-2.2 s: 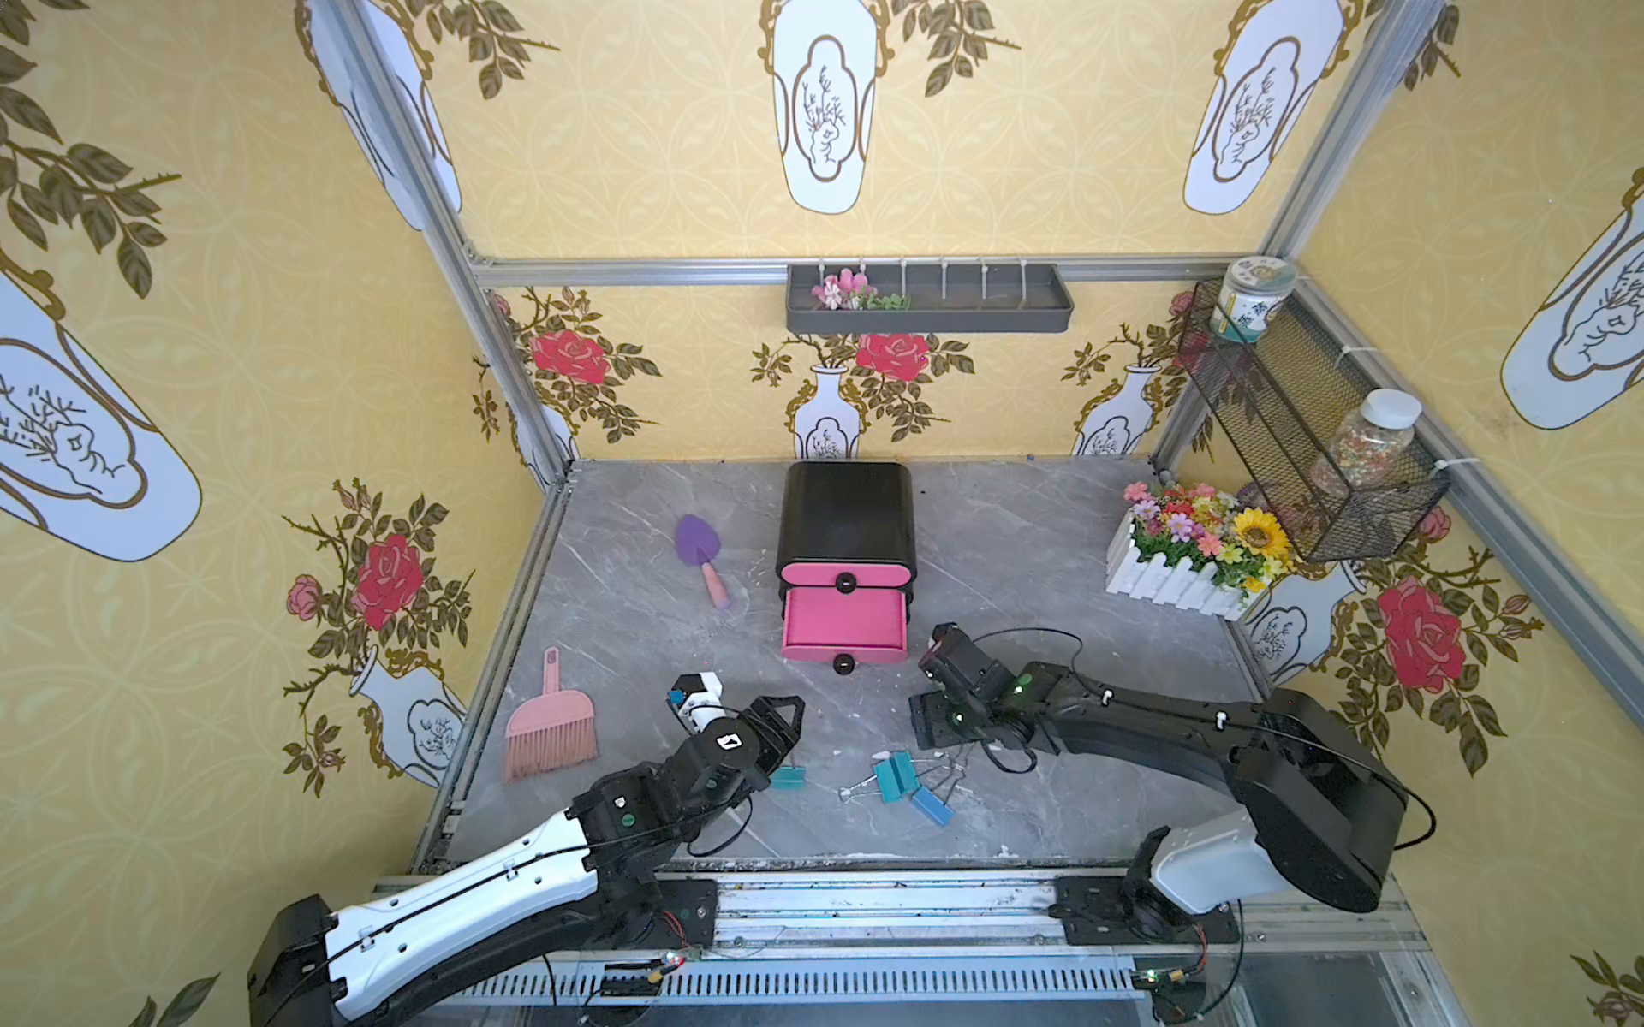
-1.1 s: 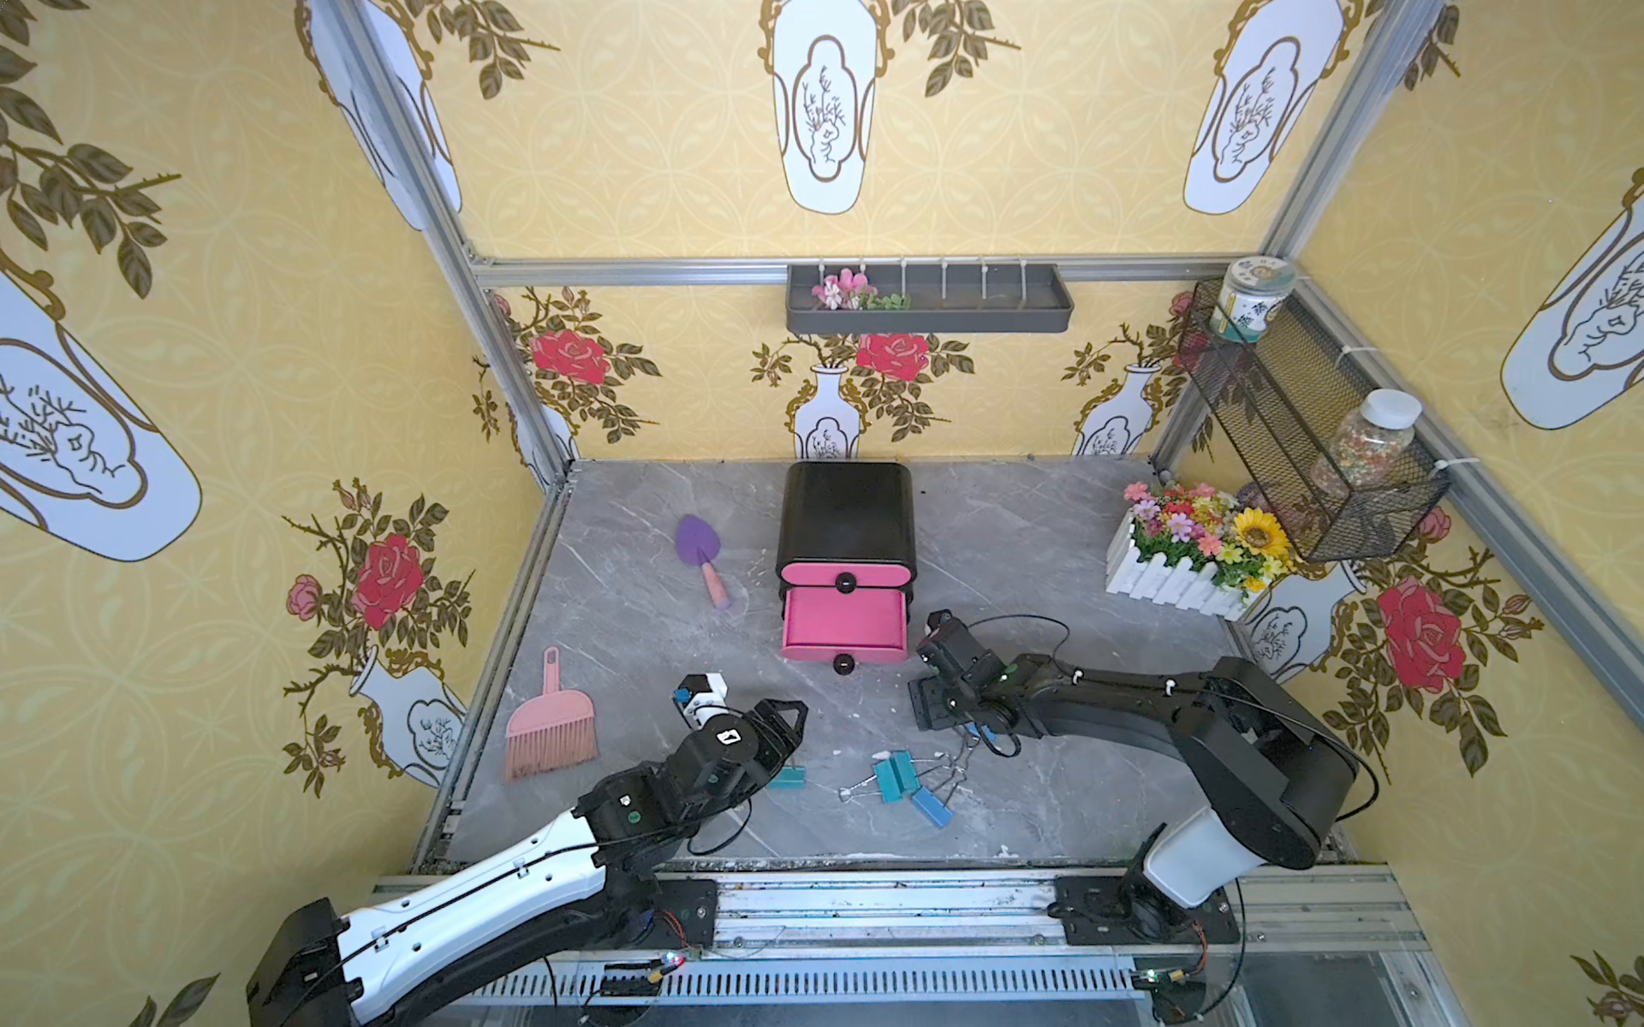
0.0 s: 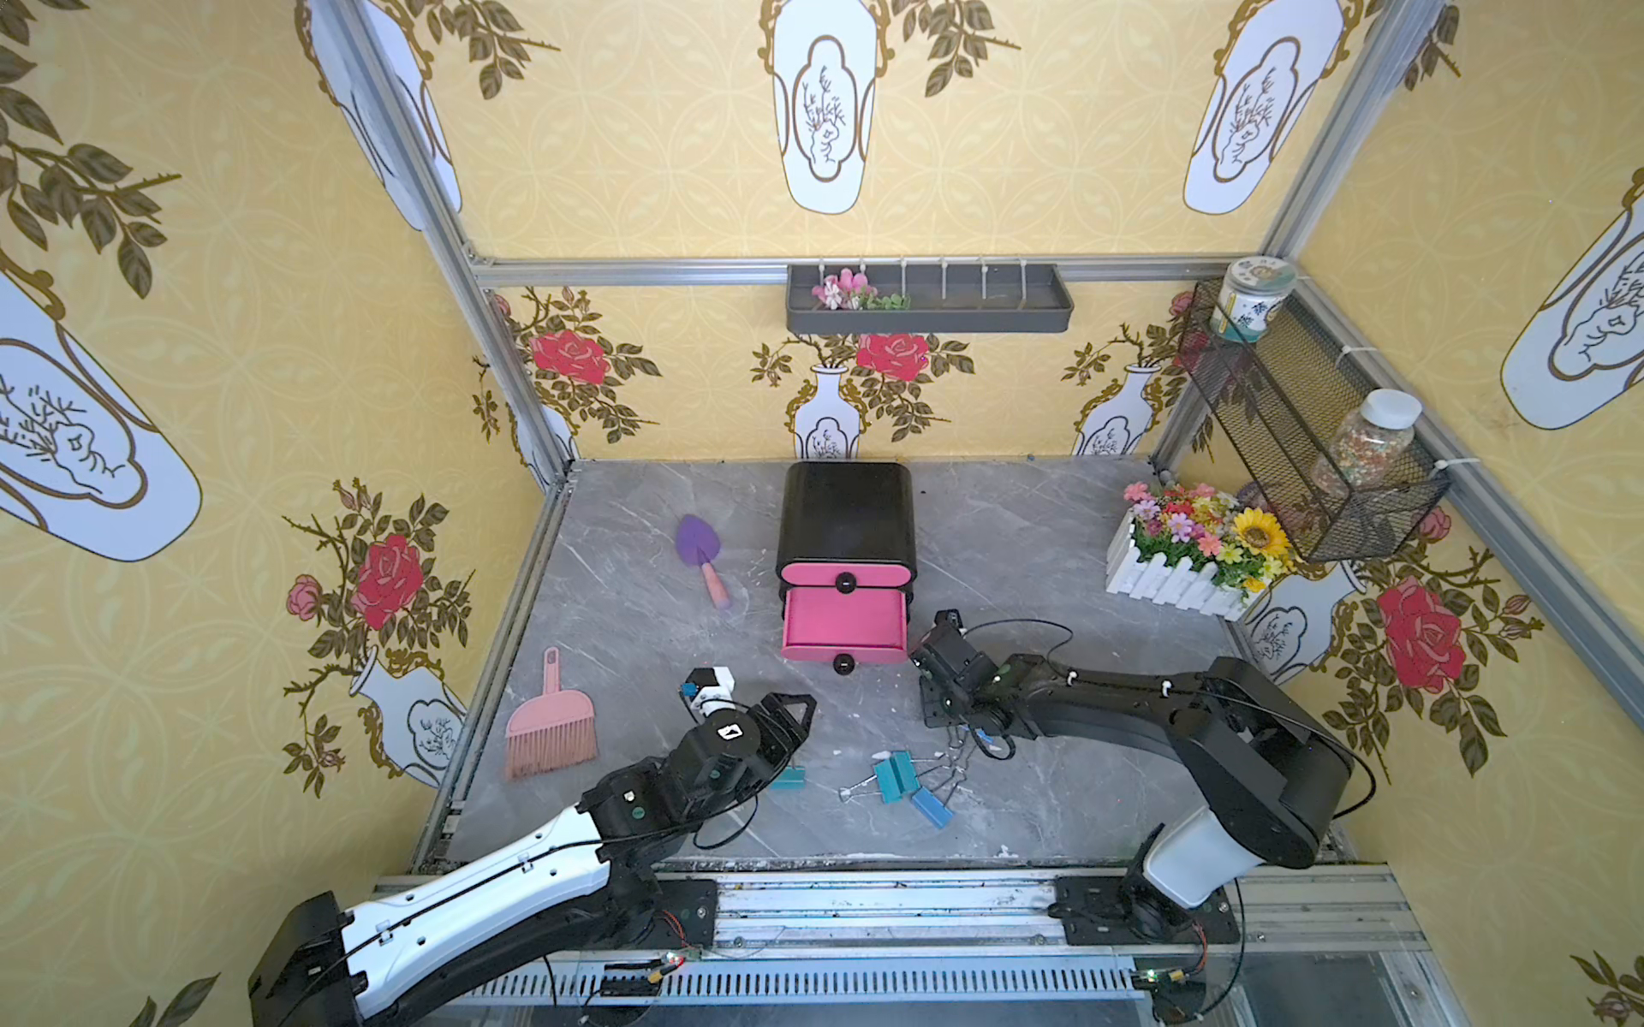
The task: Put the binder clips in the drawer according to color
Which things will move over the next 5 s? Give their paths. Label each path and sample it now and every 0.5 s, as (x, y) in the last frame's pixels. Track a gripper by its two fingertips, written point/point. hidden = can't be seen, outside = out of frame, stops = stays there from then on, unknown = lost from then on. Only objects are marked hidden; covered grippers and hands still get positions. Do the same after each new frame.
blue binder clip: hidden hidden (889, 639) (868, 632) (868, 624) stops
robot's right gripper: (928, 696)/(956, 693) (927, 646)/(961, 642) (859, 611)/(892, 608) (849, 608)/(880, 616) (859, 597)/(887, 615) (863, 592)/(885, 616) (855, 587)/(886, 623) (846, 601)/(883, 631) (955, 698)/(1006, 710) (965, 704)/(1021, 729) (958, 705)/(1008, 729)

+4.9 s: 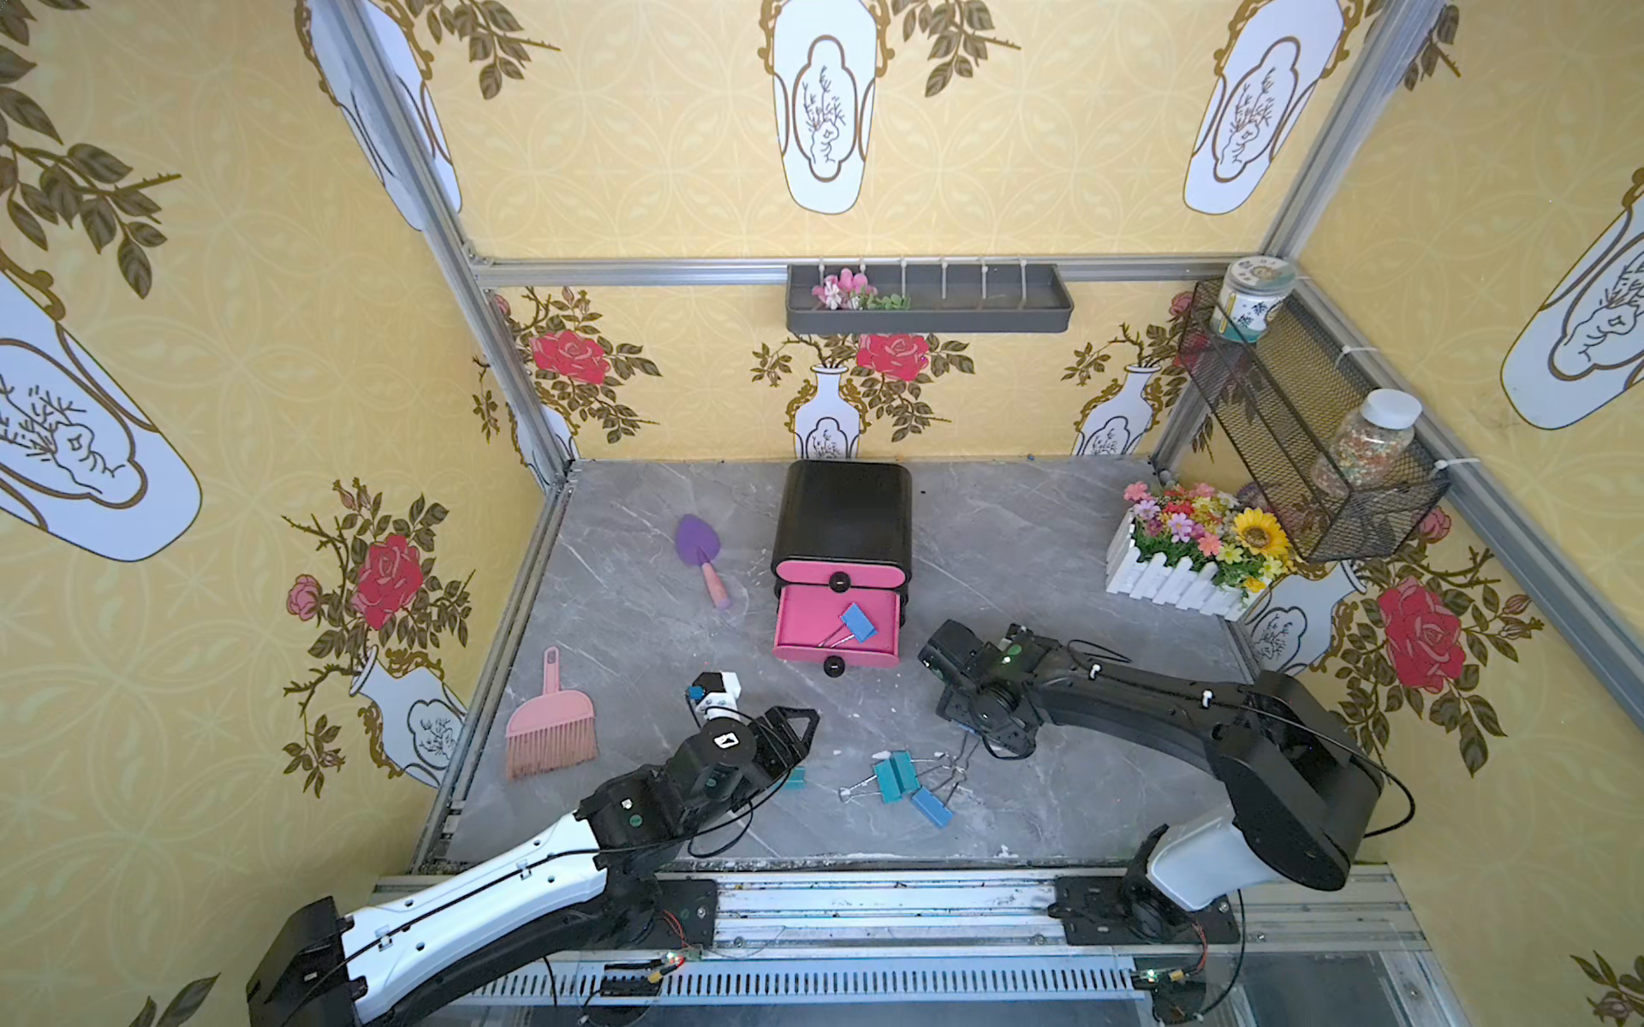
blue binder clip: (976, 729) (976, 729) (981, 724) (920, 624) hidden hidden hidden hidden hidden (814, 632) (814, 632)
robot's left gripper: (788, 739)/(817, 715) (788, 741)/(816, 716) (789, 739)/(817, 713) (778, 733)/(804, 706) (765, 741)/(790, 712) (765, 742)/(789, 713) (756, 746)/(780, 716) (756, 747)/(780, 716) (759, 744)/(785, 713) (773, 735)/(800, 706) (780, 728)/(807, 701)
robot's right gripper: (958, 705)/(1010, 730) (959, 707)/(1001, 729) (973, 712)/(1000, 726) (941, 629)/(972, 647) (842, 577)/(877, 579) (789, 594)/(818, 575) (773, 622)/(792, 592) (783, 622)/(803, 583) (799, 610)/(829, 566) (896, 721)/(940, 700) (901, 800)/(944, 777)

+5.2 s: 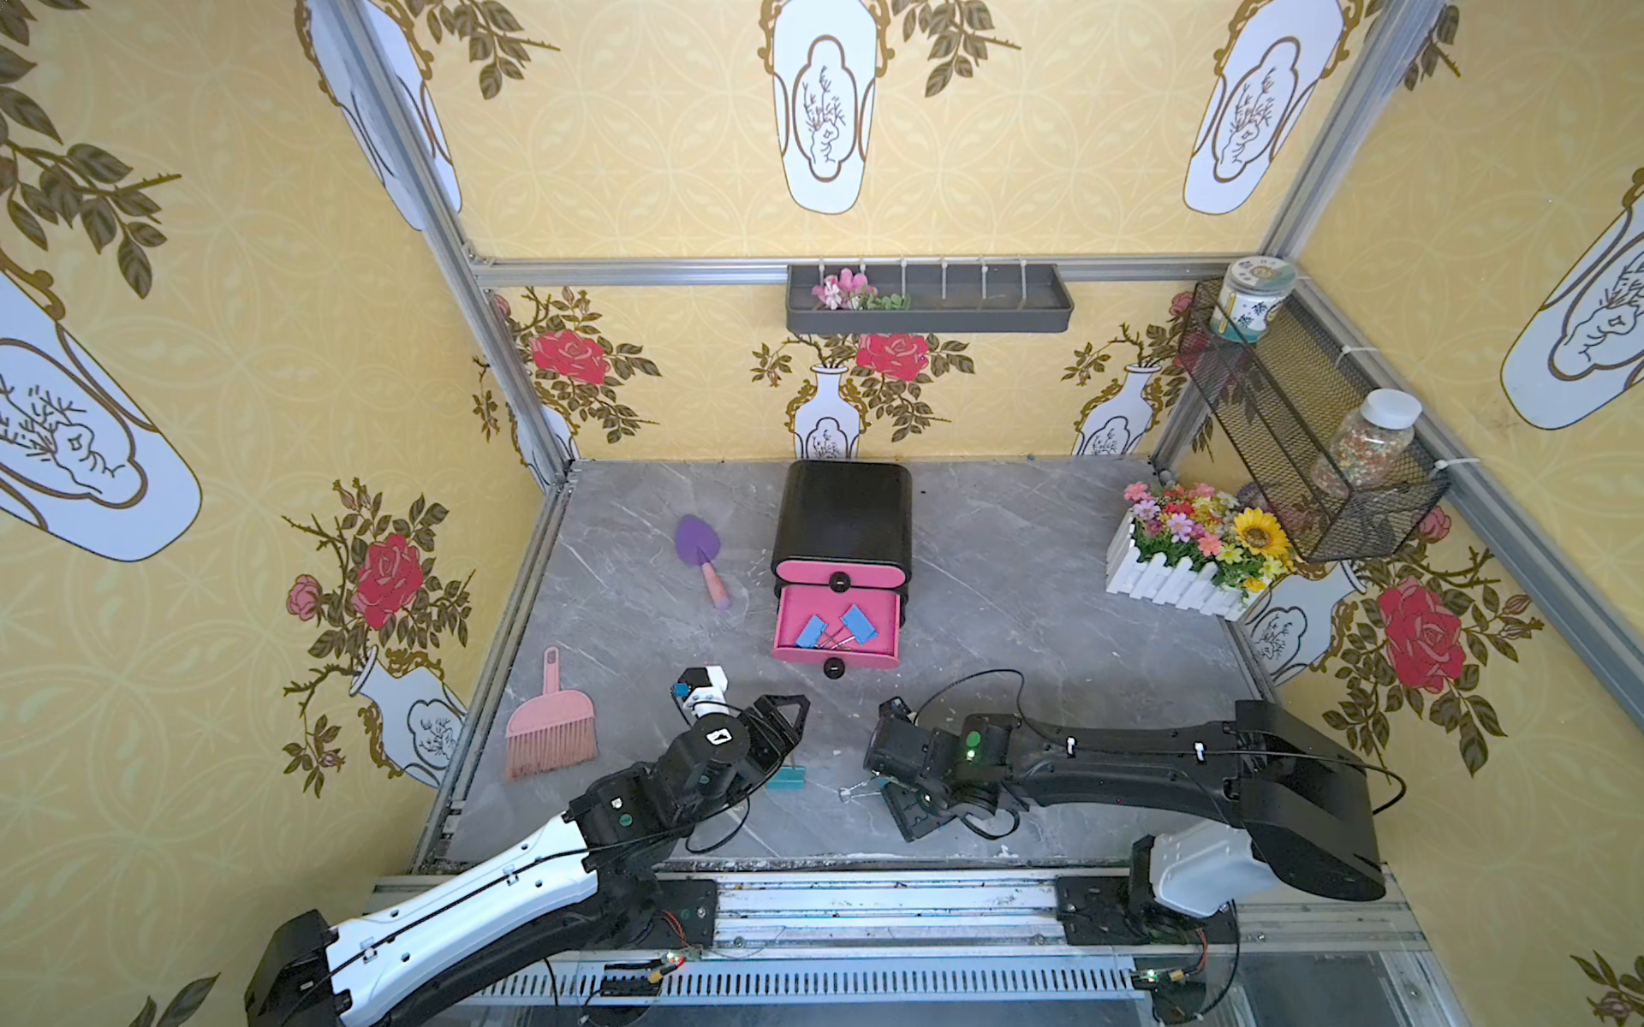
robot's right gripper: (898, 812)/(939, 788) (905, 814)/(941, 794) (918, 813)/(941, 800) (929, 795)/(955, 782) (920, 816)/(949, 797) (919, 818)/(947, 801) (927, 804)/(946, 793) (893, 709)/(913, 701) (830, 634)/(851, 630) (822, 620)/(852, 618) (831, 646)/(847, 645)

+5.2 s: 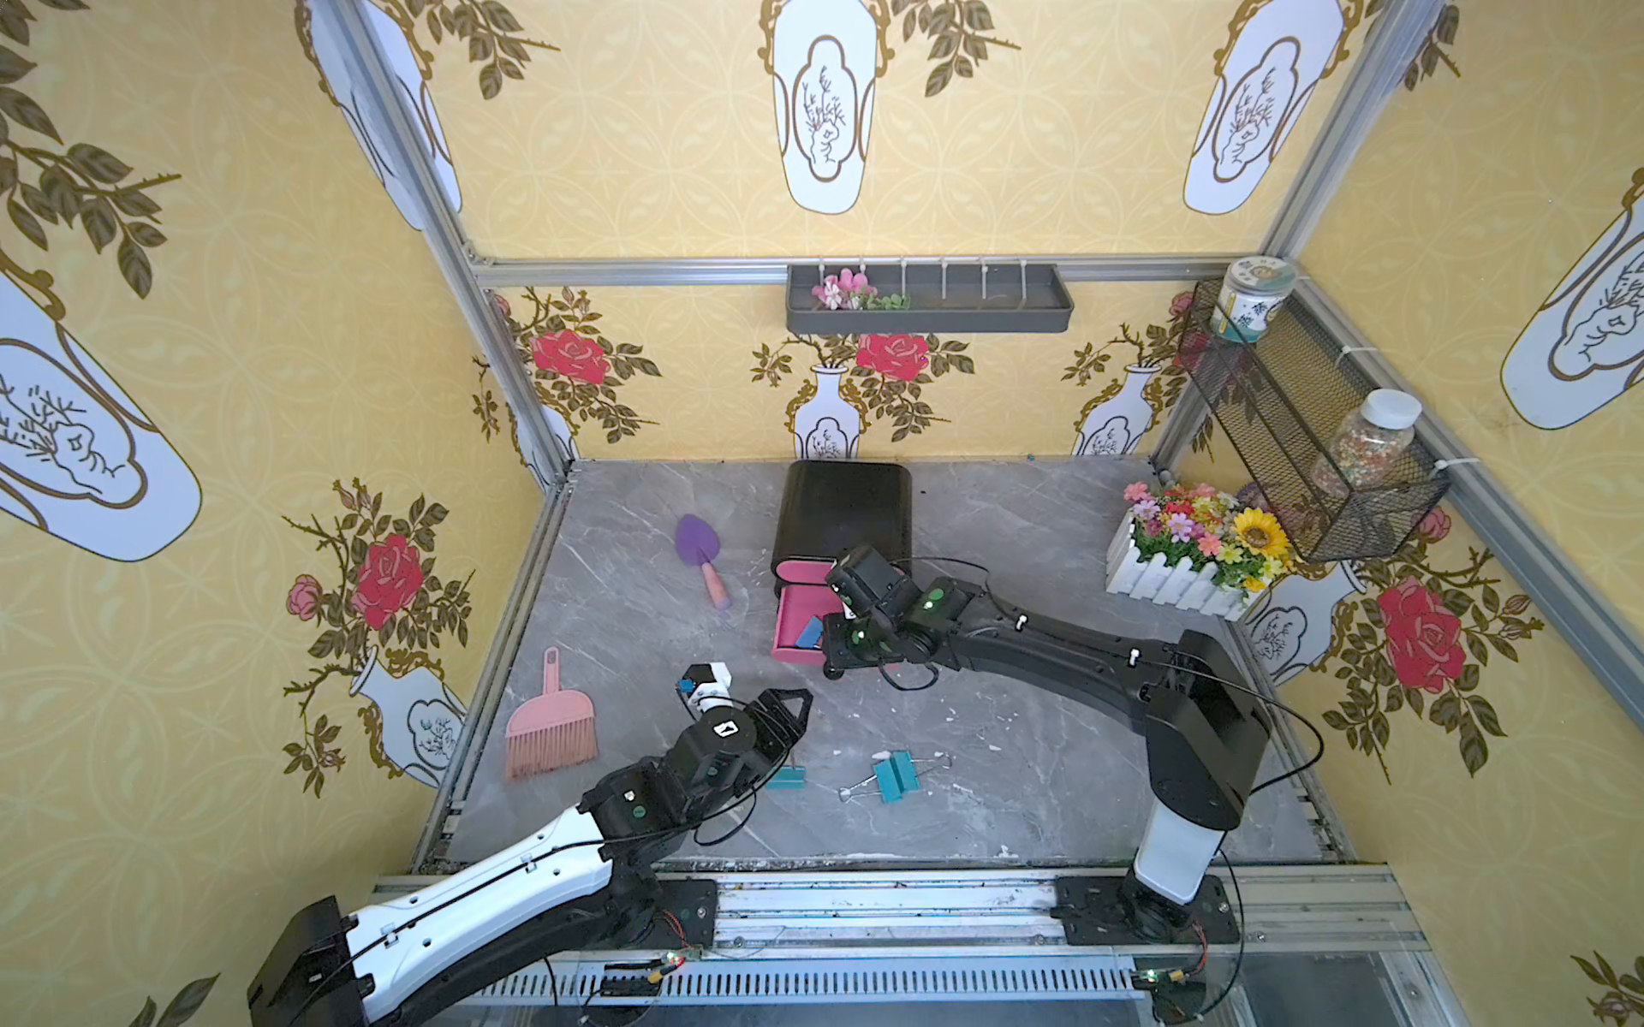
blue binder clip: (814, 632) (804, 632) (804, 632) (805, 629) (809, 613) (817, 593) hidden hidden hidden hidden hidden
blue binder clip: hidden (827, 634) (827, 634) (828, 631) (832, 618) (835, 596) hidden hidden hidden hidden hidden
robot's left gripper: (783, 723)/(810, 695) (780, 718)/(806, 688) (806, 682)/(819, 669) (815, 670)/(822, 664) (820, 653)/(828, 646) (818, 617)/(834, 604) (814, 624)/(838, 605) (806, 650)/(838, 637) (821, 645)/(855, 641) (832, 638)/(859, 635) (834, 635)/(857, 632)
robot's right gripper: (824, 646)/(839, 645) (814, 619)/(831, 618) (853, 608)/(881, 606) (916, 605)/(945, 605) (931, 614)/(960, 614) (937, 622)/(965, 623) (944, 638)/(973, 639) (945, 643)/(986, 644) (965, 647)/(1007, 647) stops

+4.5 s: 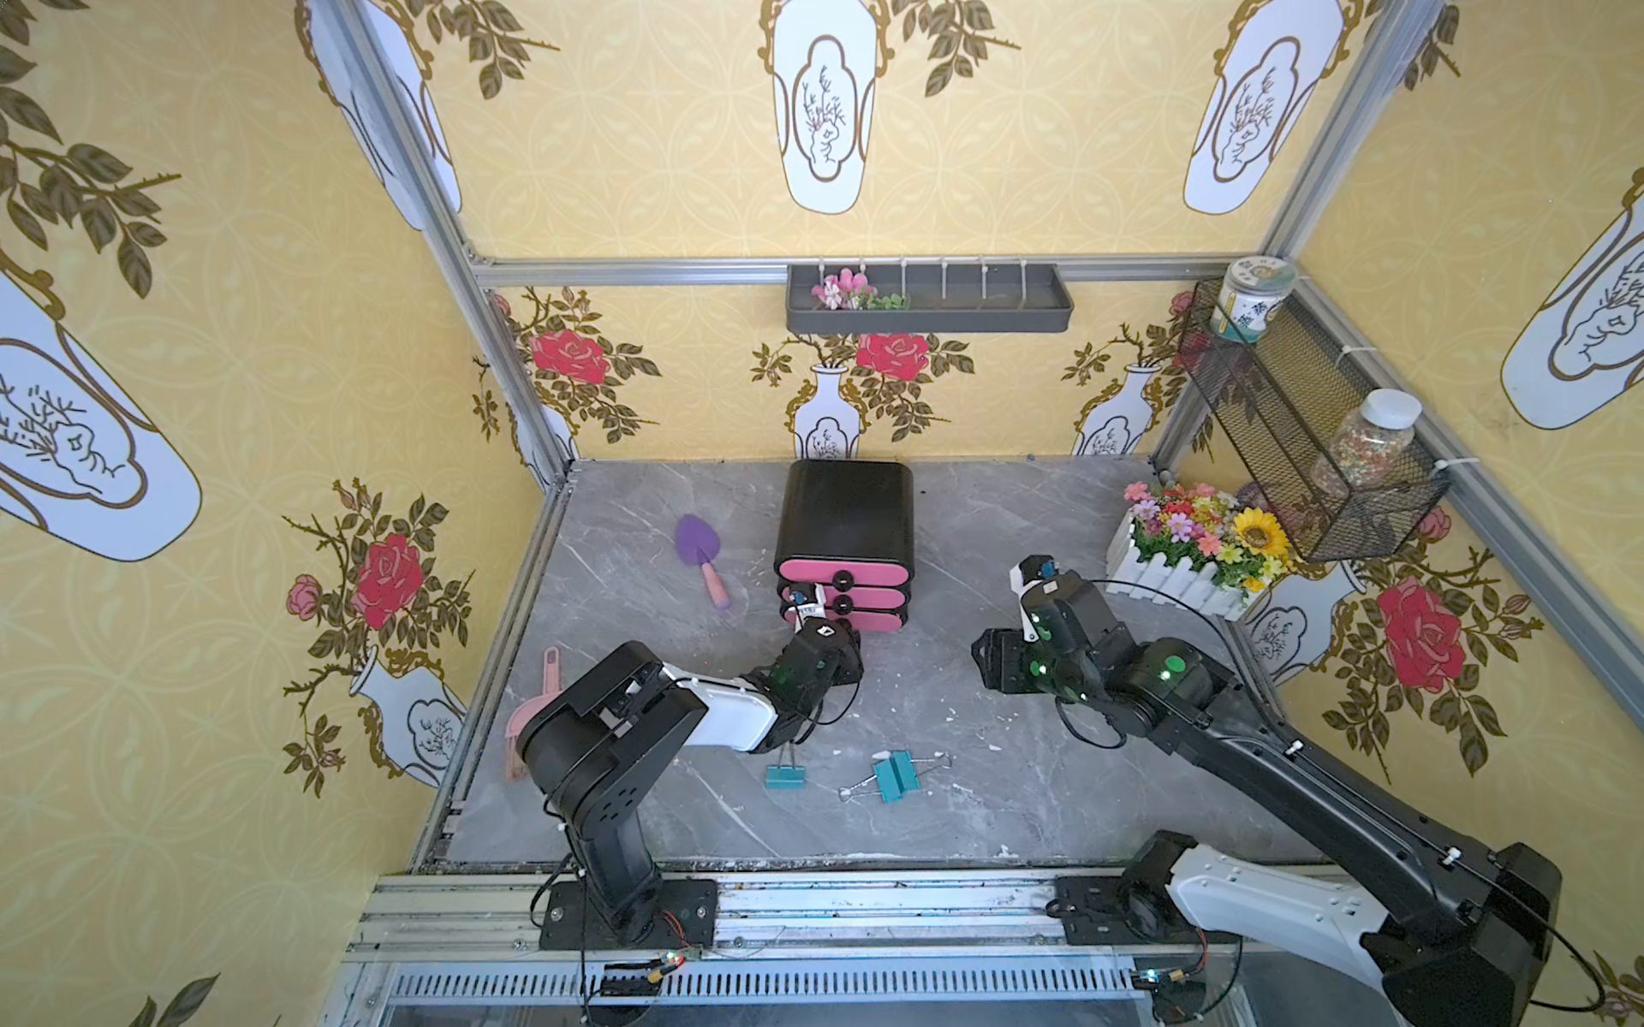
robot's left gripper: (832, 638)/(859, 635) (834, 635)/(857, 632) (841, 635)/(852, 633) (838, 649)/(842, 648) (798, 680)/(827, 667) (767, 698)/(792, 675) (767, 705)/(792, 682) stops
robot's right gripper: (973, 649)/(1017, 649) (973, 648)/(1016, 648) (972, 653)/(1015, 652) (970, 661)/(1012, 660) (893, 684)/(926, 690) (857, 645)/(879, 661) (845, 621)/(863, 640) (833, 628)/(850, 646) (864, 614)/(879, 635) (893, 584)/(907, 607) (854, 609)/(867, 631)

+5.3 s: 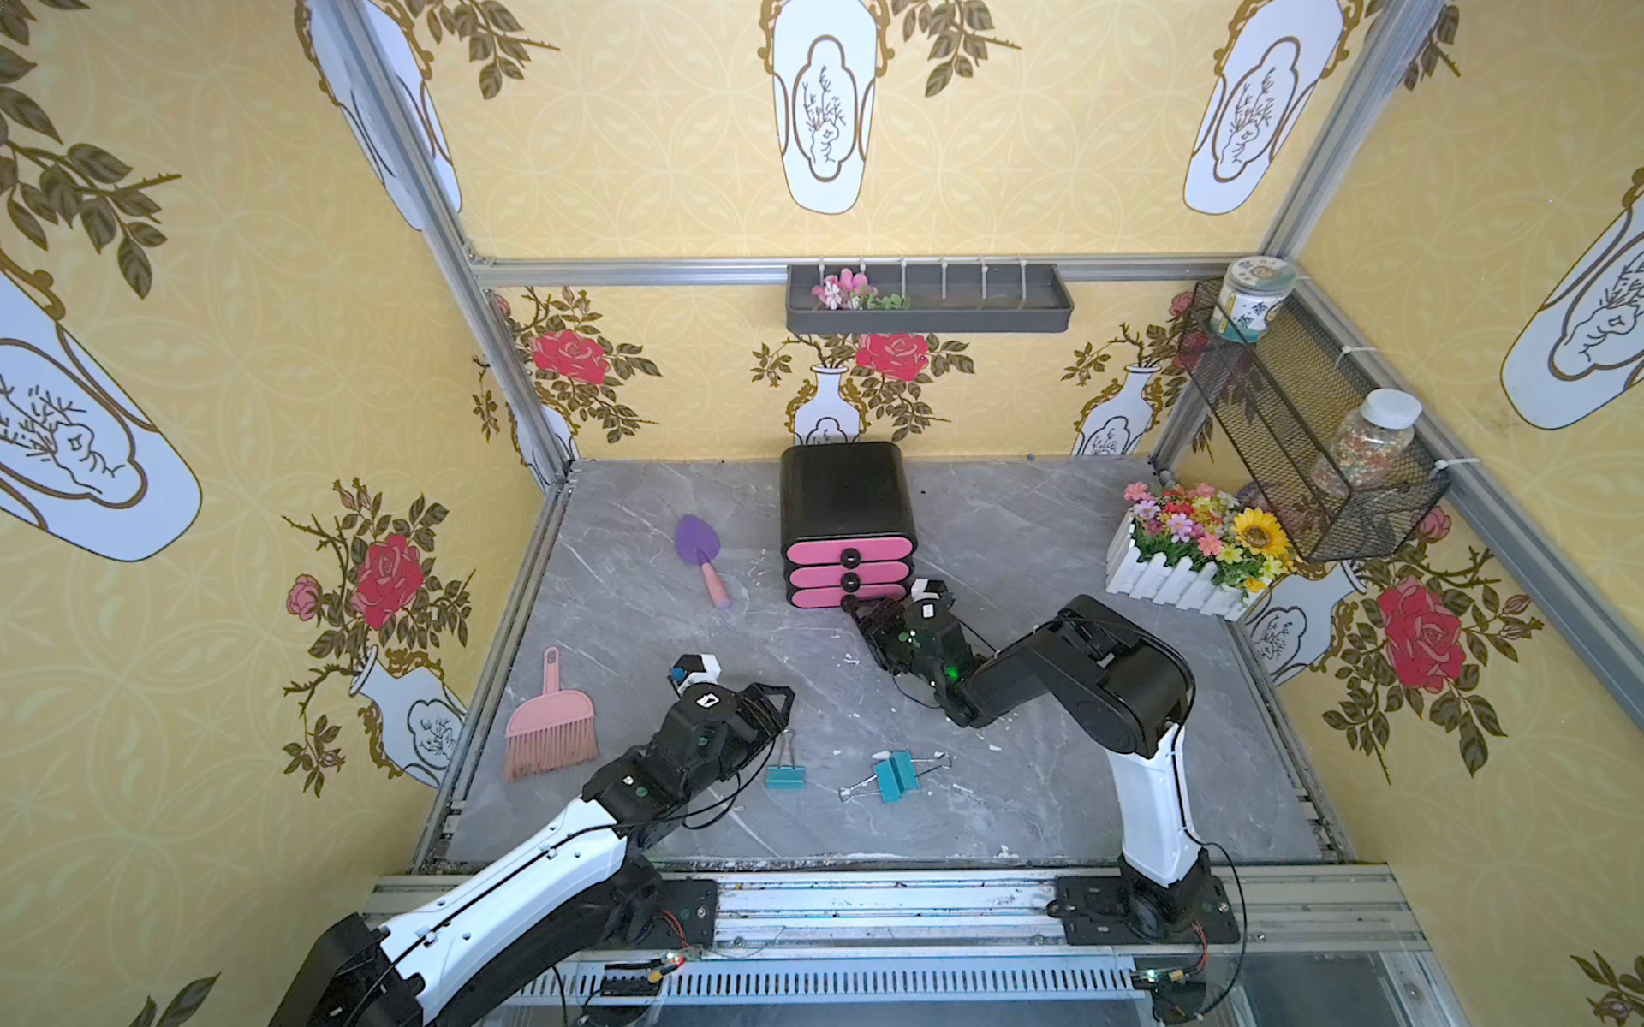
robot's left gripper: (767, 716)/(792, 692) (767, 716)/(791, 692) (765, 718)/(790, 694) (766, 717)/(790, 693) (766, 713)/(789, 689) (761, 718)/(784, 694) (753, 724)/(784, 700) (761, 780)/(806, 764) (760, 777)/(809, 768) (767, 781)/(803, 775) (790, 747)/(823, 741)
robot's right gripper: (850, 603)/(861, 624) (846, 596)/(854, 613) (847, 595)/(851, 607) (849, 611)/(853, 624) (852, 638)/(857, 651) (847, 654)/(854, 671) (858, 649)/(872, 674) (876, 635)/(913, 649) (909, 662)/(954, 670) (915, 664)/(960, 673) (925, 656)/(971, 665)

